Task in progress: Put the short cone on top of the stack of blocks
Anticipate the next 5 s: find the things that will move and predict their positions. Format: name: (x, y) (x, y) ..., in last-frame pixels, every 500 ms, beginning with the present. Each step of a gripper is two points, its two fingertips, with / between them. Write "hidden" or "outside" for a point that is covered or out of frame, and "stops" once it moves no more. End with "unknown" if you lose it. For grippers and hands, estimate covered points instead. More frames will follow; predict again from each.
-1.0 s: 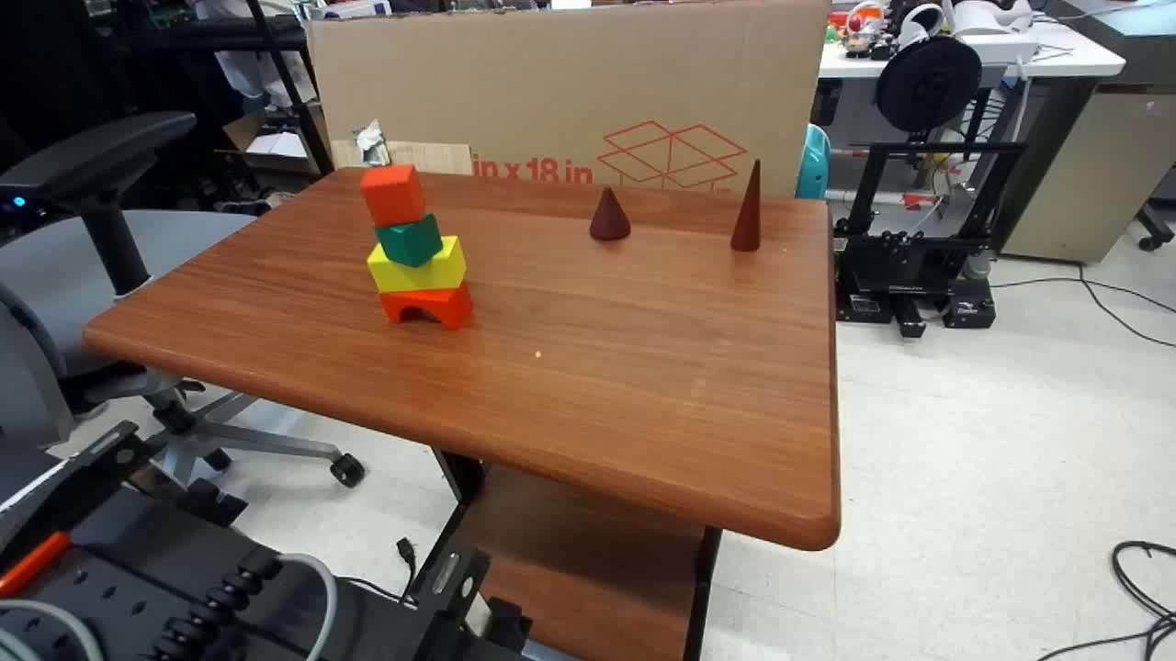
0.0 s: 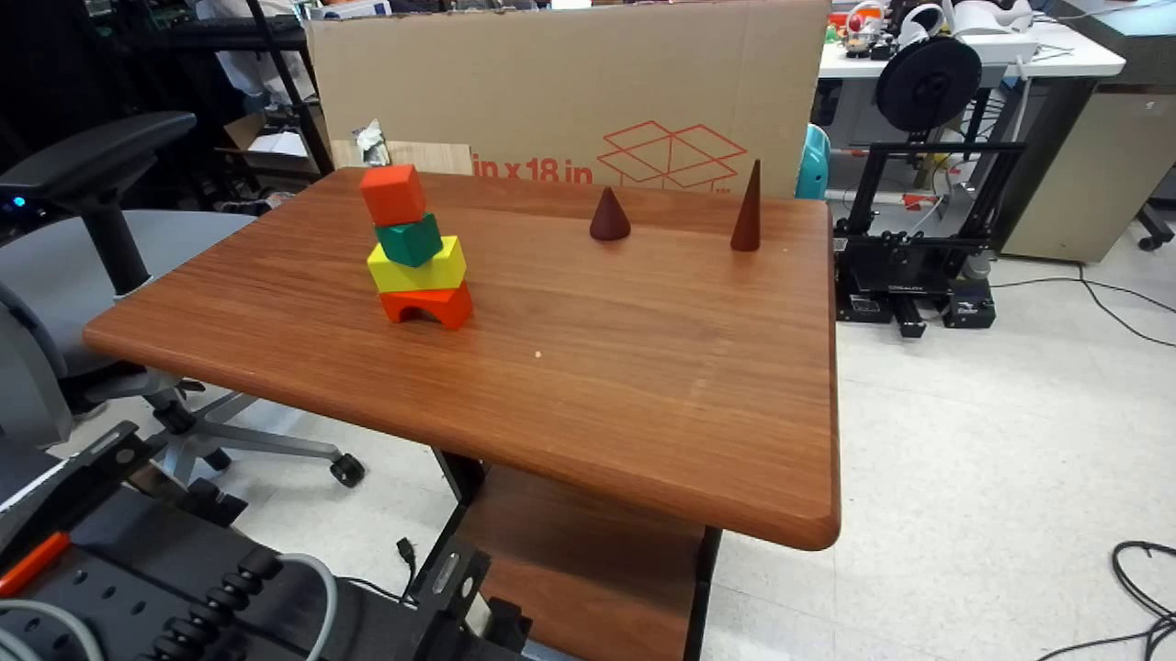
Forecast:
short brown cone: (610, 217) (610, 217) (610, 217) (610, 217) (610, 217) (610, 217) (610, 217) (610, 217) (610, 217) (607, 213) (609, 165)
gripper: outside outside outside outside (586, 38)/(476, 43) (610, 110)/(511, 111) (636, 169)/(543, 166) (644, 194)/(557, 189) (633, 213)/(572, 208) (622, 213)/(593, 210) (632, 175)/(601, 173)

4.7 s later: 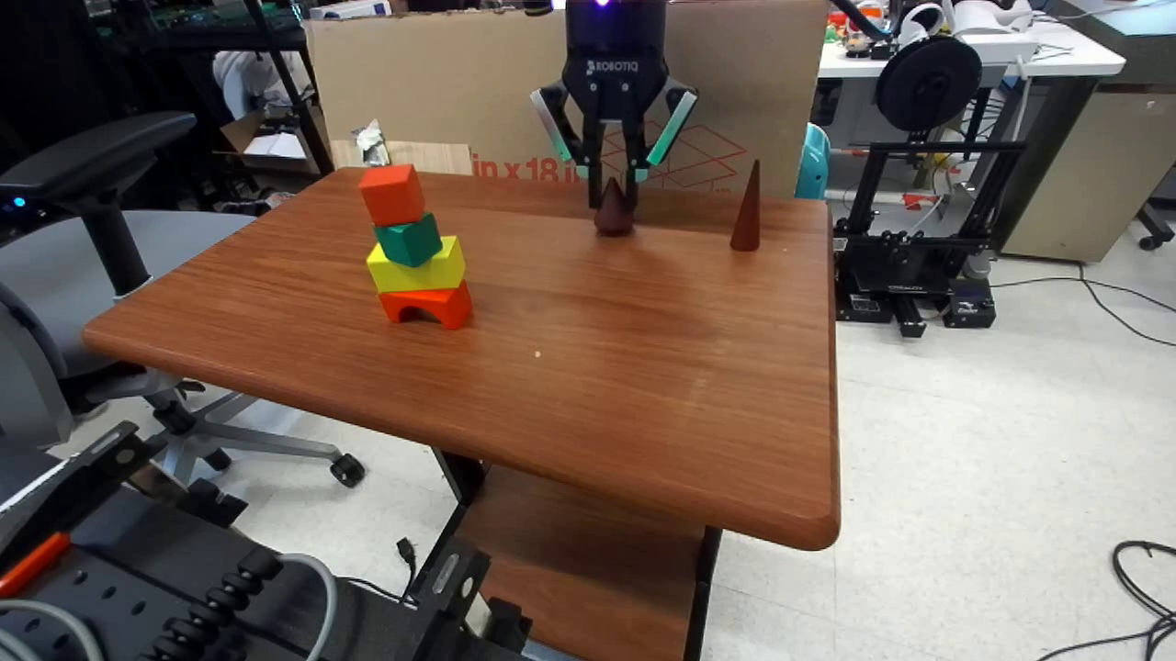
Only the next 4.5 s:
short brown cone: (614, 209) (605, 127) (530, 108) (450, 95) (369, 81) (360, 107) (367, 129) (375, 149) stops
gripper: (630, 208)/(600, 206) (625, 131)/(592, 128) (573, 61)/(534, 58) (439, 44)/(398, 42) (390, 88)/(352, 83) (379, 113)/(343, 107) (385, 141)/(352, 134) (391, 153)/(360, 146) (413, 141)/(338, 125) outside

